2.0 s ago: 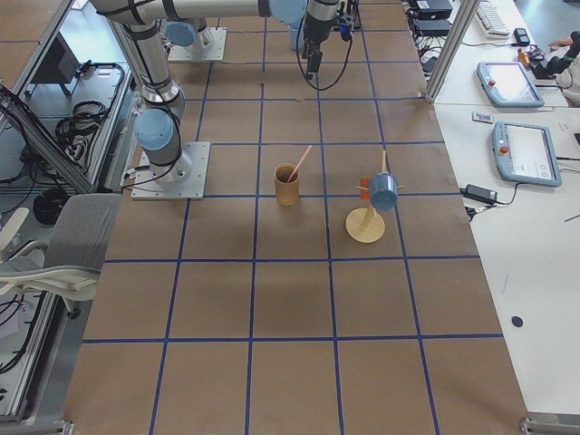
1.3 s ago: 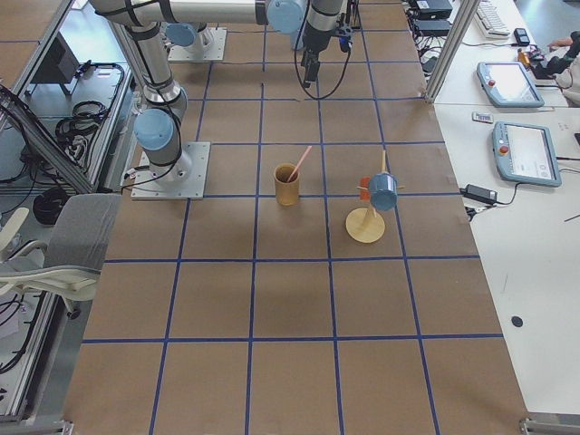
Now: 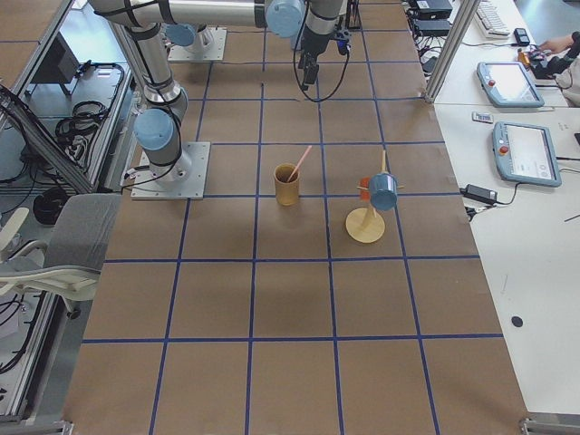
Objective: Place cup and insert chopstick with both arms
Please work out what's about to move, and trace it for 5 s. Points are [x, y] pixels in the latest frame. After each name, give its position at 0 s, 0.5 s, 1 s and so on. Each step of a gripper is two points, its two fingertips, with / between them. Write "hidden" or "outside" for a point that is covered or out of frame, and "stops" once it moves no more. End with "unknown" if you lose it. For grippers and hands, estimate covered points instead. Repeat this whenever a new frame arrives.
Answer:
robot's left gripper: outside outside [312, 9]/[312, 21] [302, 23]/[301, 34] [301, 32]/[301, 36] [303, 35]/[304, 36] [299, 50]/[300, 51] [274, 73]/[275, 73] [269, 82]/[270, 83] [270, 81]/[273, 85] [280, 63]/[289, 74]
robot's right gripper: [301, 69]/[304, 89] [301, 68]/[303, 88] [301, 68]/[304, 87] [299, 67]/[303, 87] [297, 83]/[305, 103] [302, 113]/[316, 132] [300, 138]/[316, 156] [301, 144]/[313, 161] [301, 150]/[310, 160] [303, 153]/[307, 157] [304, 154]/[305, 155]

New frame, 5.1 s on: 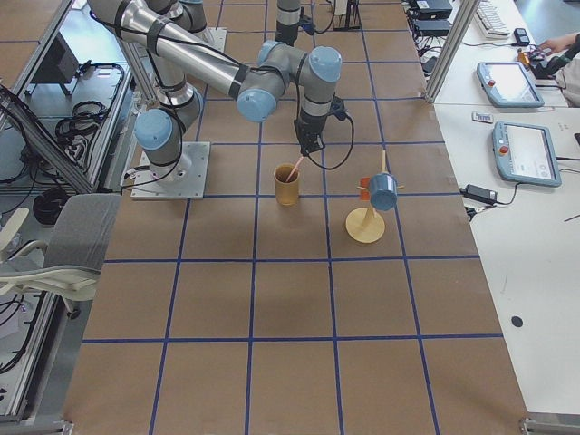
pink chopstick: [294, 171] [292, 165] [298, 155] [303, 136] [305, 104] [306, 74] [299, 67] [292, 60] [286, 57] [279, 59] [272, 63]
robot's left gripper: [282, 59]/[291, 71] [302, 7]/[307, 18] outside stops
robot's right gripper: [304, 153]/[305, 155] [304, 145]/[305, 147] [311, 135]/[312, 137] [319, 111]/[321, 112] [323, 78]/[324, 80] [318, 46]/[318, 48] [312, 36]/[312, 37] [301, 34]/[301, 36] [291, 37]/[291, 39] [285, 37]/[285, 39] [282, 40]/[283, 42]

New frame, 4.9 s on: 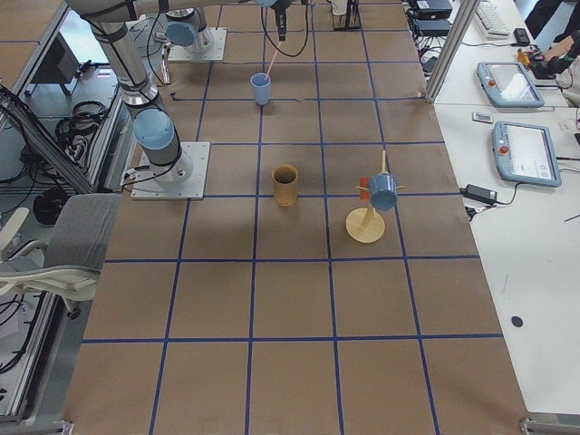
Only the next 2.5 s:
pink chopstick: [273, 61] [271, 71] [269, 80] stops
robot's right gripper: [283, 39]/[283, 41] [279, 47]/[279, 49] [279, 43]/[280, 52] [286, 33]/[287, 49] [293, 39]/[296, 55] [298, 52]/[301, 71]

